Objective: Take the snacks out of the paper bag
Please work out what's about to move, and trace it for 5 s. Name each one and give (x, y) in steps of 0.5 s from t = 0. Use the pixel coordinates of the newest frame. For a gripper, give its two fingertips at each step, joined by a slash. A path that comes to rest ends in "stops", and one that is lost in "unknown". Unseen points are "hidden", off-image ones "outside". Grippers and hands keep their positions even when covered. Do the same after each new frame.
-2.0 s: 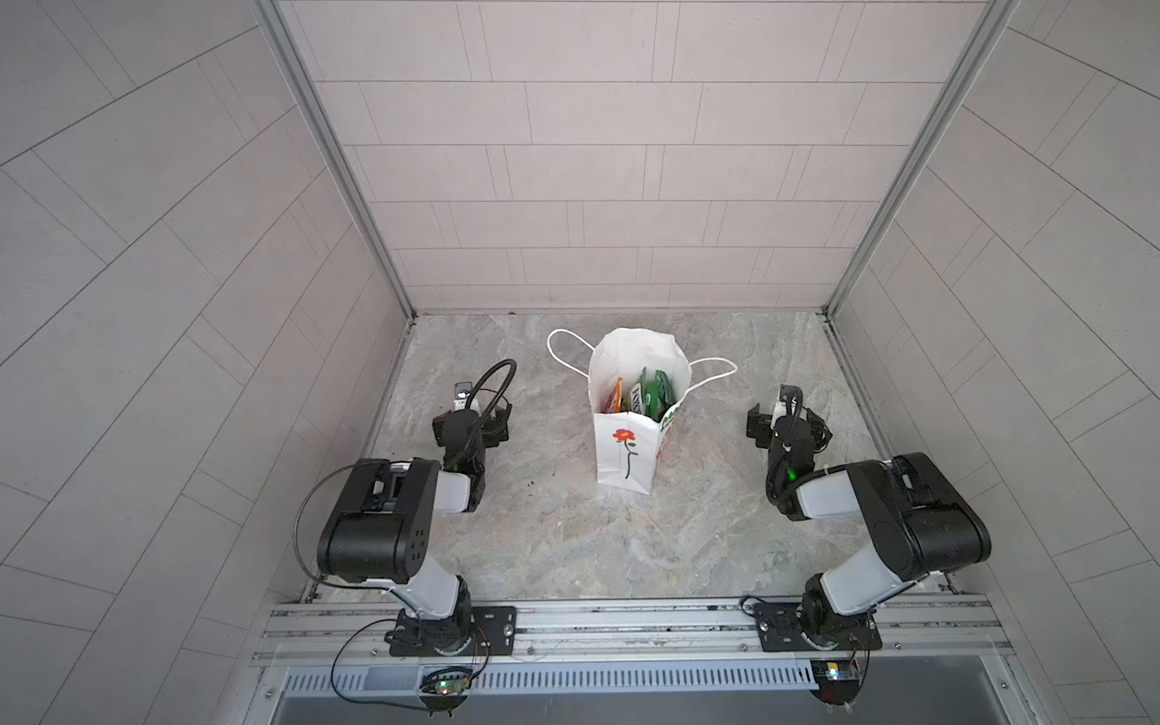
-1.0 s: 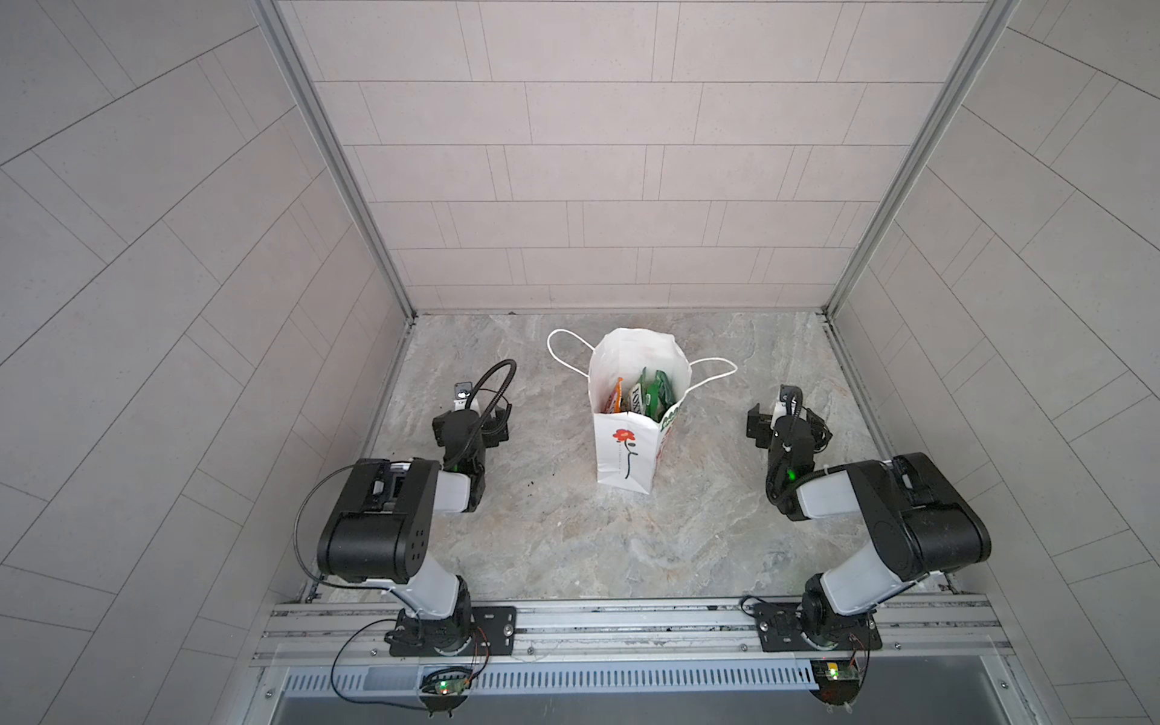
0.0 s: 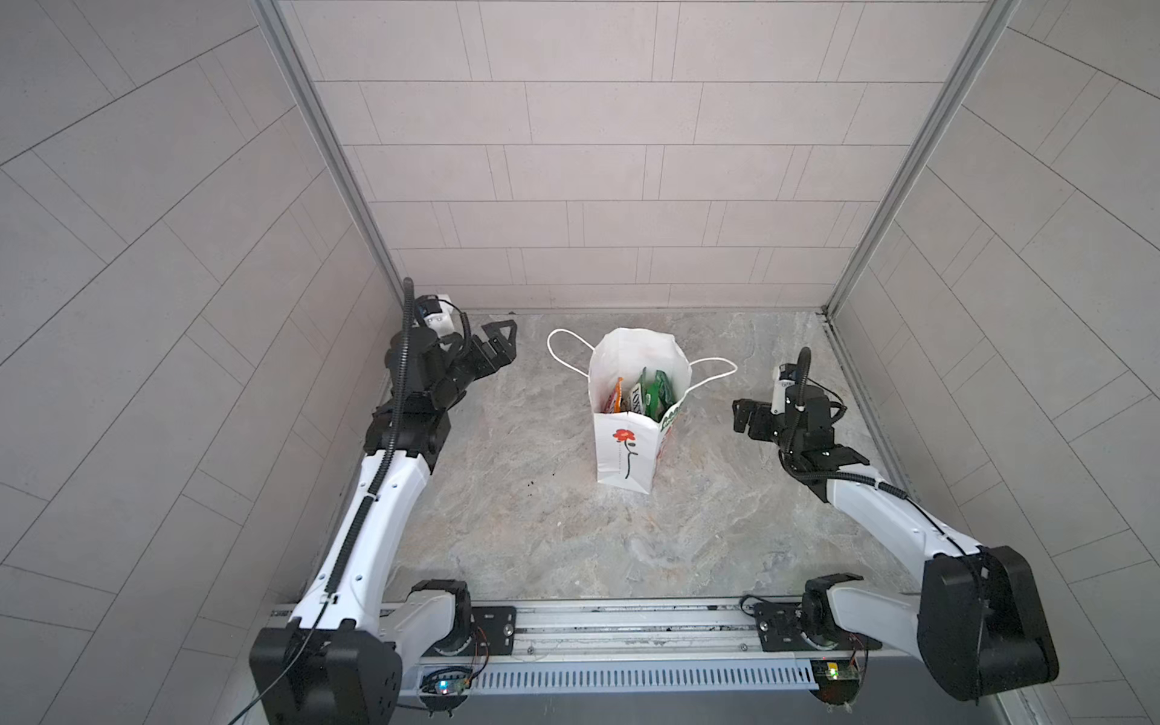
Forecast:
white paper bag: (634, 410) (634, 410) (632, 409) (625, 408) (580, 397) (556, 395) (573, 415) (585, 429) (583, 429) (578, 434) (573, 441)
orange candy packet: (614, 404) (614, 404) (613, 404) (609, 404) (556, 399) (535, 395) (571, 413) (598, 425) (596, 425) (593, 432) (589, 442)
green candy packet: (634, 402) (634, 402) (632, 402) (625, 402) (573, 397) (551, 393) hidden hidden hidden (602, 413) hidden
green candy packet: (651, 401) (651, 401) (648, 400) (642, 399) (589, 395) (567, 393) hidden hidden hidden hidden hidden
green candy packet: (662, 397) (662, 397) (659, 397) (652, 397) (600, 395) (576, 395) hidden hidden hidden hidden hidden
left gripper: (513, 323)/(515, 339) (555, 319)/(550, 333) (564, 326)/(561, 334) (564, 324)/(562, 330) (555, 304)/(555, 310) (562, 310)/(562, 315) (594, 338)/(594, 344) (619, 360)/(618, 366) (620, 365)/(618, 370) (618, 368)/(617, 373) (614, 374)/(612, 379)
right gripper: (734, 424)/(736, 404) (714, 437)/(710, 416) (693, 446)/(687, 425) (667, 453)/(662, 433) (604, 455)/(598, 437) (576, 455)/(571, 439) (645, 454)/(640, 432) (696, 455)/(686, 429) (681, 466)/(659, 438) (631, 486)/(612, 461) (608, 495)/(601, 469)

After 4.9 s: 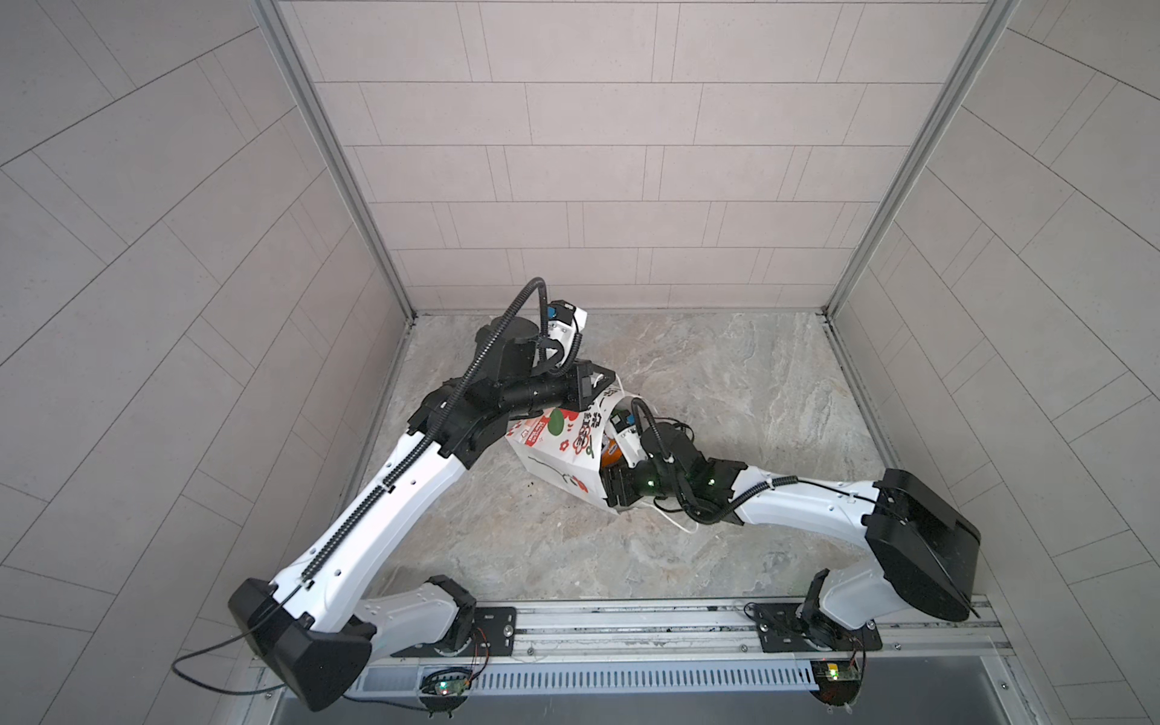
orange candy packet: (589, 442) (590, 443) (591, 444) (590, 444) (589, 444) (585, 443) (588, 442) (610, 445) (643, 450) (661, 453) (644, 448)
left gripper: (614, 372)/(613, 377) (614, 380)/(612, 385) (613, 388)/(611, 393) (613, 390)/(611, 395) (612, 390)/(610, 395) (605, 388)/(604, 394) (595, 382)/(593, 388) (587, 379)/(585, 385) stops
right gripper: (607, 498)/(600, 471) (610, 487)/(603, 461) (614, 475)/(606, 451) (610, 472)/(604, 448) (601, 471)/(597, 448) (595, 462)/(593, 449) (599, 451)/(597, 445) (619, 442)/(617, 437) (651, 440)/(649, 435) (665, 439)/(663, 434) (647, 432)/(645, 428)

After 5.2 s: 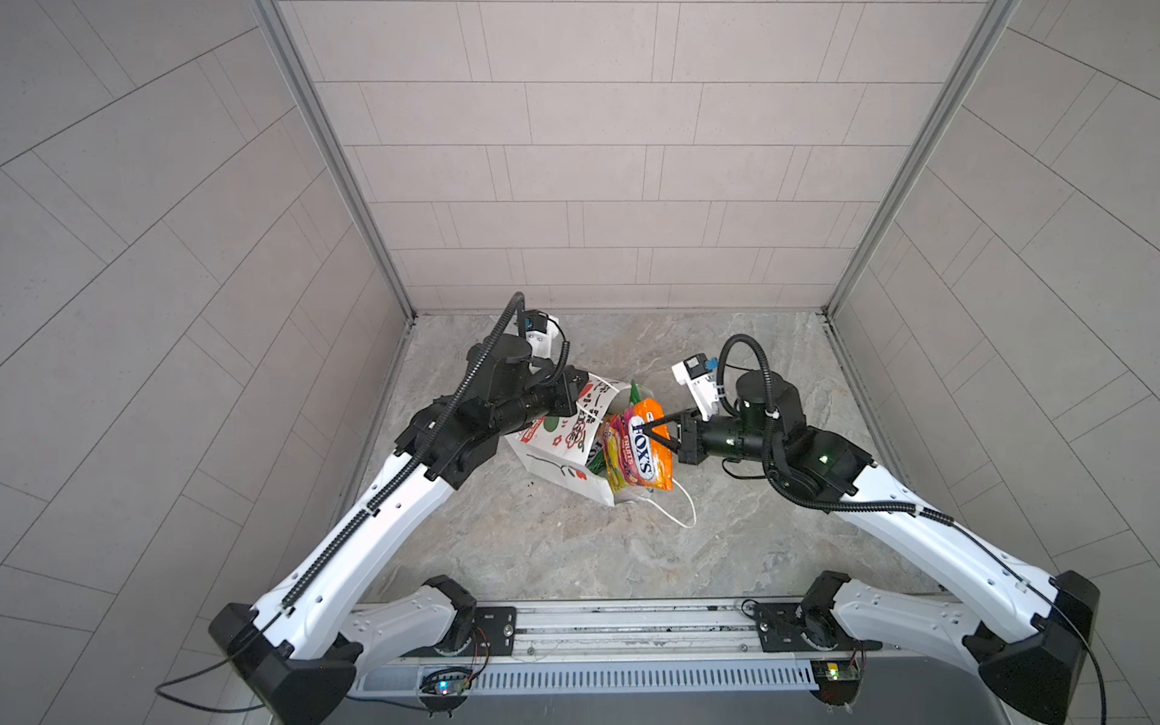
orange candy packet: (638, 446) (623, 444) (628, 456) (623, 472) (623, 482) (623, 482) (623, 480) (629, 479) (638, 480) (689, 446) (718, 408)
right gripper: (640, 430)/(638, 426) (622, 431)/(620, 428) (638, 439)/(636, 434) (640, 457)/(638, 451) (649, 481)/(647, 474) (652, 500)/(658, 480) (636, 504)/(650, 480) (633, 498)/(643, 482) (647, 491)/(647, 486) (696, 466)/(696, 459) (720, 419)/(720, 411)

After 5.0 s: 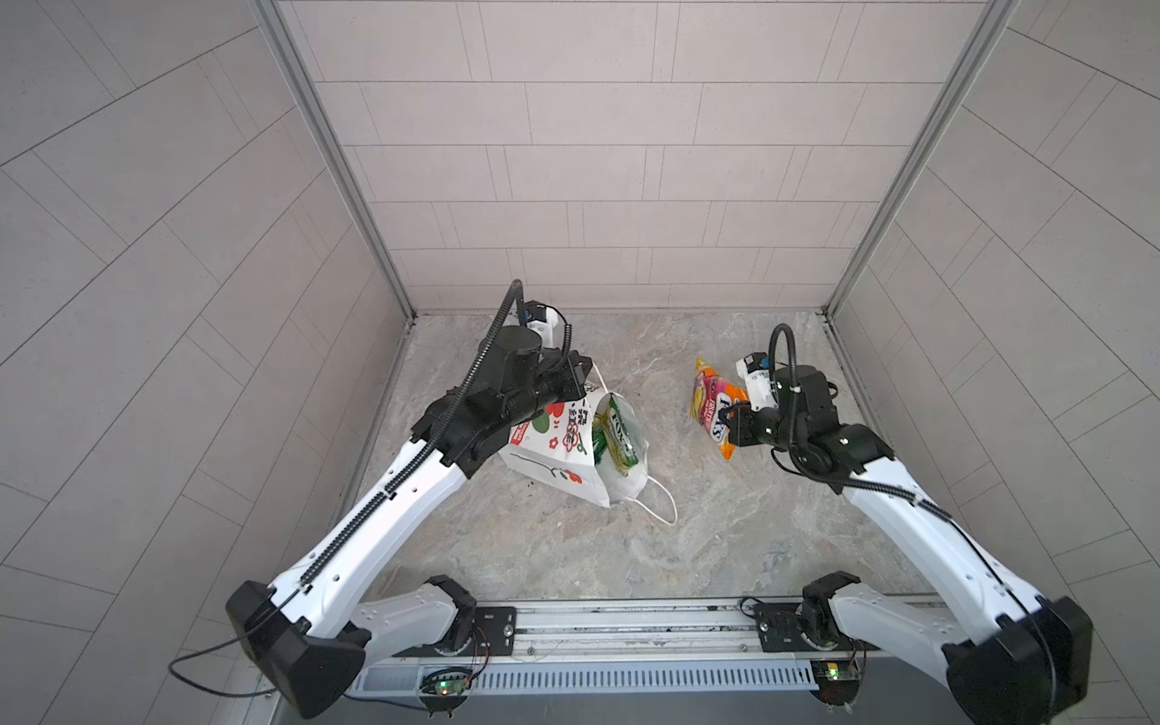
orange candy packet: (718, 408) (678, 365) (674, 355) (681, 362) stops
green candy packet: (614, 435) (614, 435) (614, 435) (614, 435) (614, 435) (614, 435) (614, 435) (614, 435) (616, 435) (624, 436) (651, 435)
right gripper: (720, 419)/(720, 411) (684, 370)/(684, 365) (688, 360)/(688, 354) (697, 368)/(701, 357) (719, 368)/(725, 349) (713, 427)/(697, 406) (659, 461)/(645, 442) (627, 459)/(622, 445) (622, 443)/(618, 433) (634, 440)/(632, 434) (665, 439)/(663, 434)

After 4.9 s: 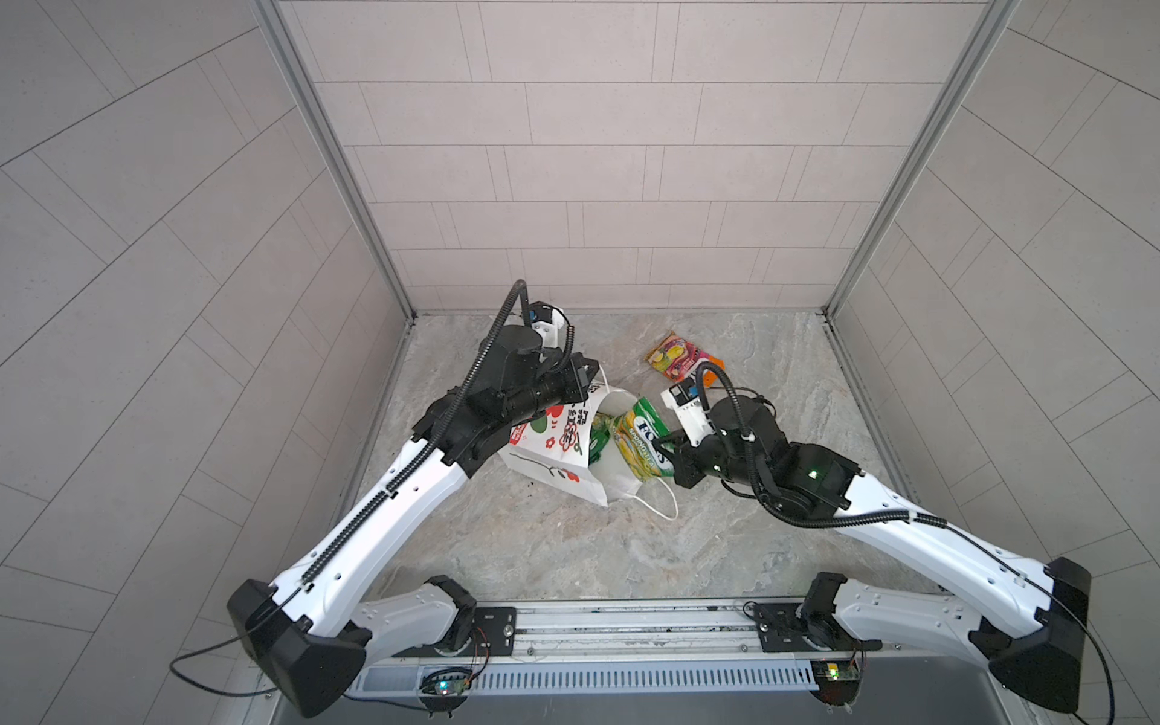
green candy packet: (642, 439) (689, 419) (740, 390) (750, 374) (743, 367) (753, 392) stops
right gripper: (654, 444)/(652, 439) (707, 420)/(707, 415) (746, 393)/(746, 388) (752, 376)/(752, 371) (749, 370)/(749, 365) (769, 399)/(769, 393) (767, 404)/(769, 396) (765, 401)/(774, 386) (736, 417)/(727, 401) (680, 457)/(664, 439) (632, 489)/(615, 472)

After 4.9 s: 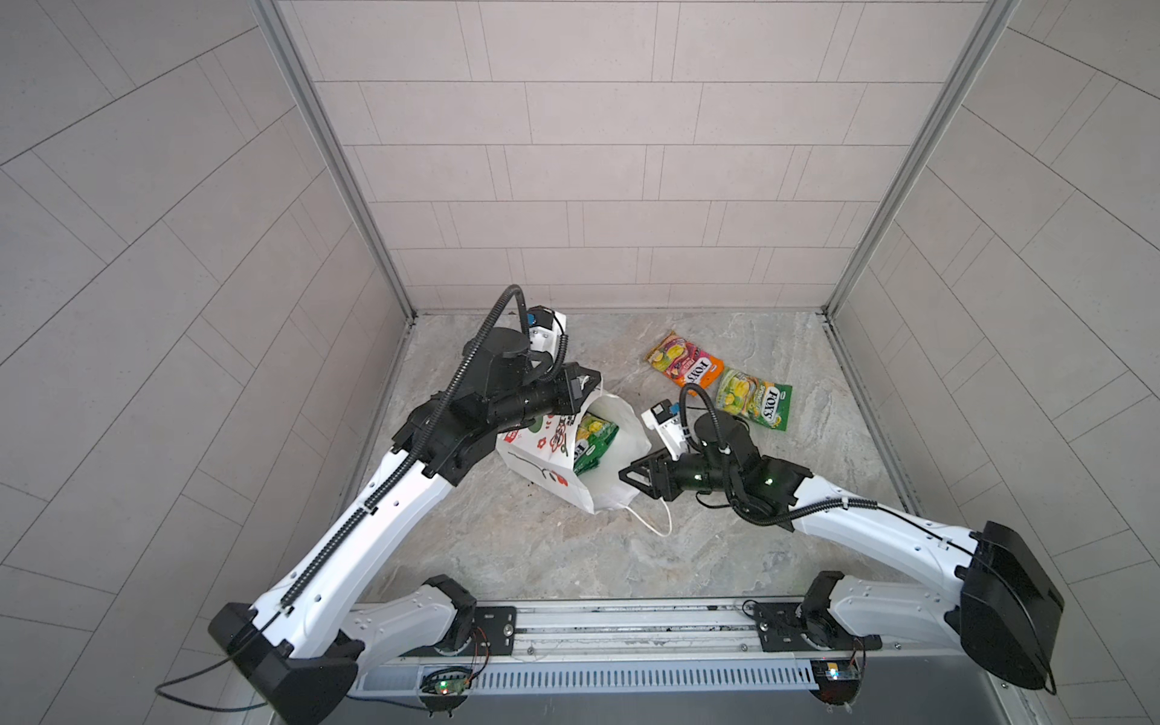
green candy packet: (587, 440) (587, 440) (587, 440) (587, 439) (585, 437) (585, 437) (584, 437) (587, 439) (610, 442) (659, 437) (719, 417)
left gripper: (602, 373)/(600, 379) (604, 373)/(602, 379) (604, 373)/(602, 379) (605, 375)/(603, 380) (605, 375)/(603, 381) (597, 374)/(595, 379) (590, 373)/(588, 378) (583, 371)/(582, 377) stops
right gripper: (634, 488)/(618, 471) (613, 497)/(598, 480) (602, 486)/(591, 466) (591, 472)/(587, 452) (584, 460)/(584, 442) (586, 455)/(586, 442) (589, 450)/(589, 441) (596, 443)/(596, 438) (621, 433)/(621, 427) (661, 425)/(661, 420) (713, 405)/(713, 399)

